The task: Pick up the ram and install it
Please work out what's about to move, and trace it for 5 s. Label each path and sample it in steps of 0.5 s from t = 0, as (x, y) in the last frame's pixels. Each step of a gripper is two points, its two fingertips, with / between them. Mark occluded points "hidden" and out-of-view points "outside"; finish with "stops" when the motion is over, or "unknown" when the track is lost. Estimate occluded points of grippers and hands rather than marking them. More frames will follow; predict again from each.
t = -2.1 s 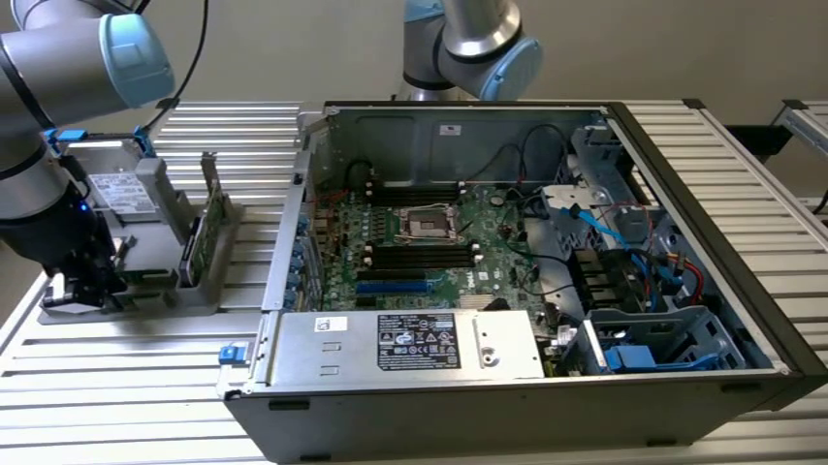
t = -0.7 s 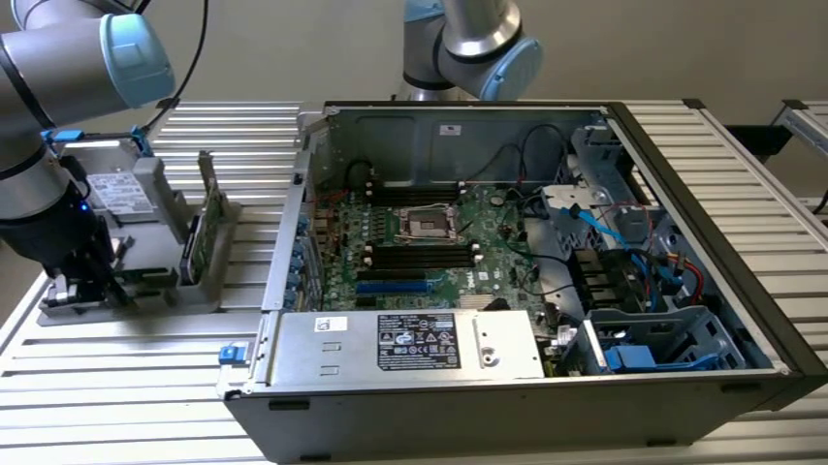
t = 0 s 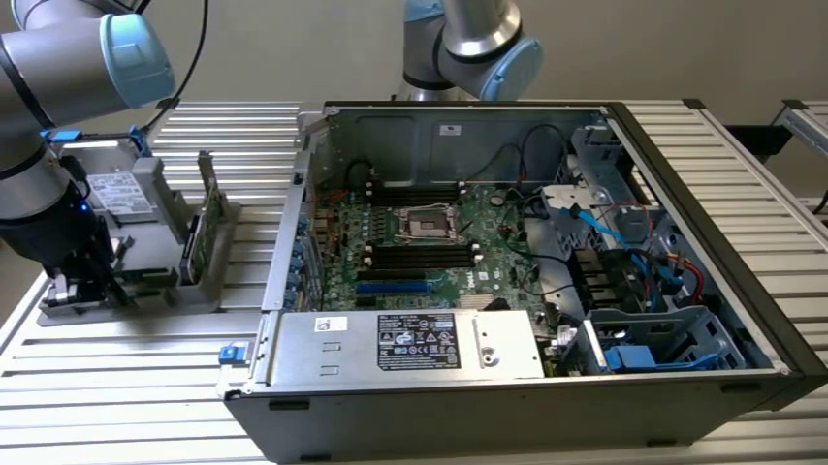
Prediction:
green RAM stick: (105, 296) (105, 296) (104, 295) (103, 294) (101, 292) (97, 289) (92, 283) (84, 275) (77, 267) (74, 257) (74, 246)
gripper: (116, 299)/(115, 302) (116, 299)/(115, 302) (114, 297)/(113, 300) (113, 296)/(112, 299) (111, 293)/(110, 296) (107, 289)/(107, 292) (103, 285)/(102, 288) (97, 277)/(96, 280) (90, 266)/(89, 269) (87, 255)/(86, 258) (99, 246)/(98, 249)

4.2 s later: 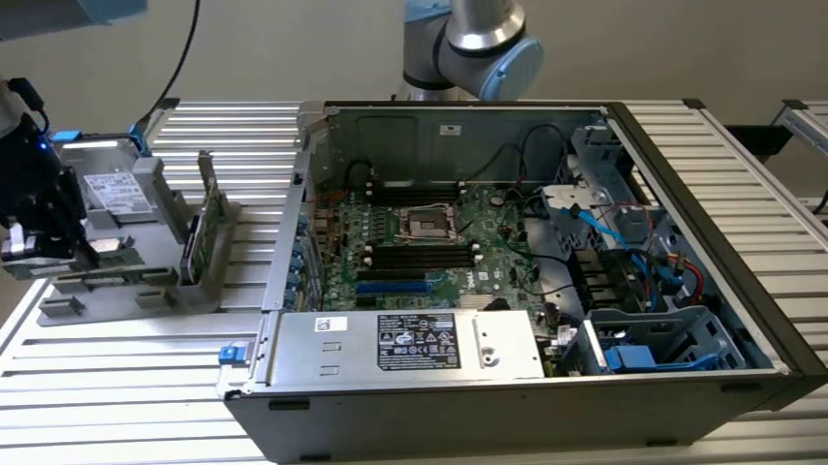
green RAM stick: (74, 264) (74, 253) (74, 242) (74, 231) (74, 220) (79, 212) (90, 205) (109, 198) (131, 193) (155, 188) (177, 184)
gripper: (88, 261)/(87, 264) (90, 251)/(90, 254) (103, 242)/(102, 245) (100, 230)/(99, 233) (95, 220)/(94, 223) (93, 212)/(92, 216) (105, 204)/(104, 207) (125, 197)/(124, 200) (147, 192)/(146, 195) (169, 188)/(168, 191) (191, 184)/(191, 187)

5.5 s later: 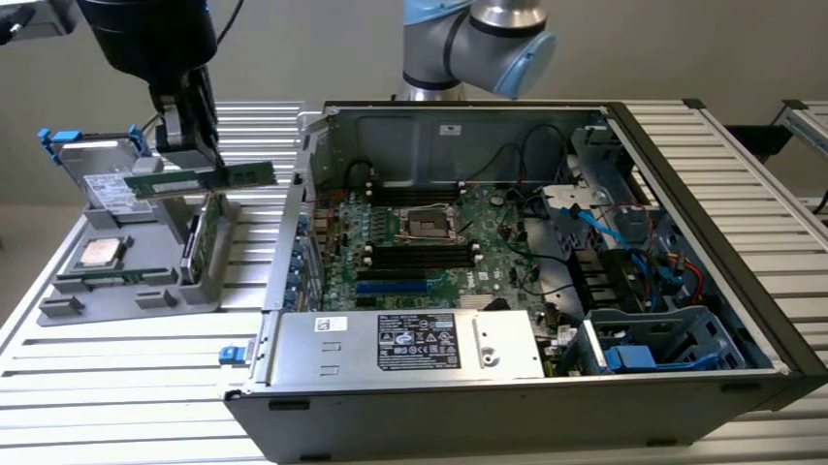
green RAM stick: (201, 180) (215, 178) (231, 176) (248, 174) (274, 173) (300, 172) (324, 172) (345, 171) (365, 171) (383, 170) (389, 170)
gripper: (214, 180)/(213, 183) (231, 177)/(231, 180) (243, 175)/(243, 179) (266, 174)/(266, 177) (289, 172)/(290, 175) (314, 171)/(314, 175) (337, 171)/(338, 174) (361, 170)/(362, 174) (385, 170)/(386, 173) (394, 169)/(395, 172) (398, 169)/(399, 172)

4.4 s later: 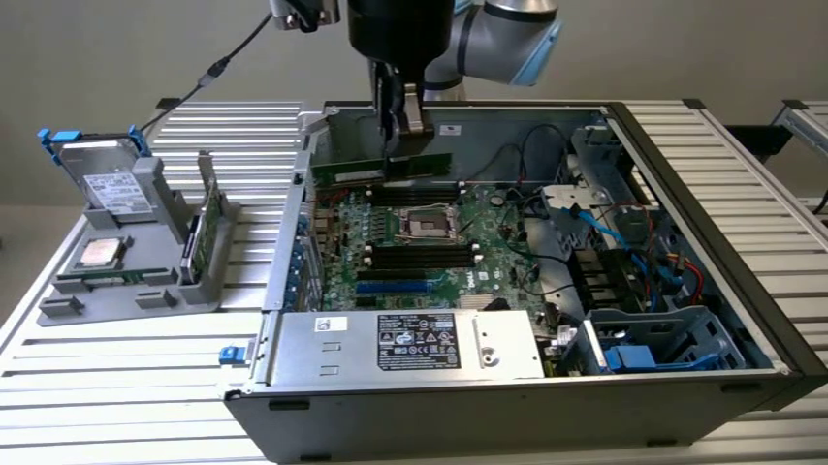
green RAM stick: (382, 171) (388, 170) (395, 170) (401, 169) (408, 170) (415, 174) (423, 178) (430, 182) (436, 186) (435, 190) (434, 194)
gripper: (393, 169)/(395, 173) (397, 169)/(398, 172) (401, 168)/(402, 171) (406, 168)/(406, 171) (420, 167)/(421, 170) (434, 168)/(435, 172) (442, 173)/(443, 176) (445, 180)/(446, 183) (446, 186)/(446, 189) (445, 191)/(446, 194) (444, 195)/(444, 198)

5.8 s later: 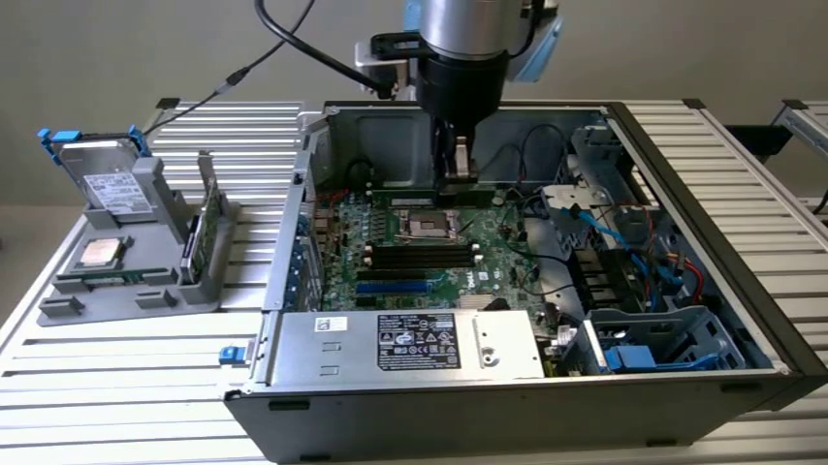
green RAM stick: (433, 200) (433, 199) (432, 198) (432, 198) (432, 198) (431, 200) (430, 204) (429, 209) (428, 216) (428, 220) (428, 225)
gripper: (442, 199)/(443, 202) (441, 196)/(441, 199) (440, 196)/(441, 199) (439, 196)/(440, 199) (439, 196)/(440, 199) (439, 198)/(440, 201) (438, 203)/(439, 206) (437, 209)/(438, 211) (437, 214)/(437, 216) (436, 219)/(437, 222) (435, 224)/(436, 226)

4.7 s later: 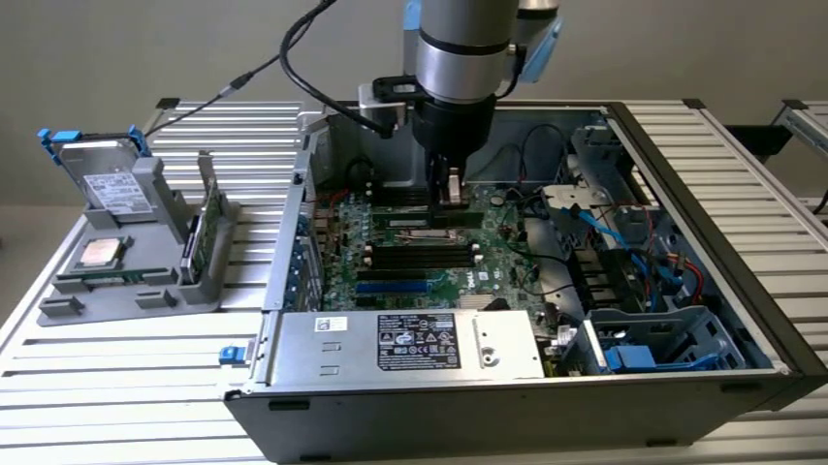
green RAM stick: (428, 222) (427, 227) (427, 232) (425, 236) (425, 241) (424, 243) (423, 245) stops
gripper: (436, 221)/(436, 224) (435, 226)/(436, 228) (435, 230)/(435, 233) (434, 235)/(434, 238) (432, 240)/(433, 243) (431, 243)/(432, 246) (430, 244)/(431, 247) (430, 244)/(430, 247) (430, 246)/(431, 248) stops

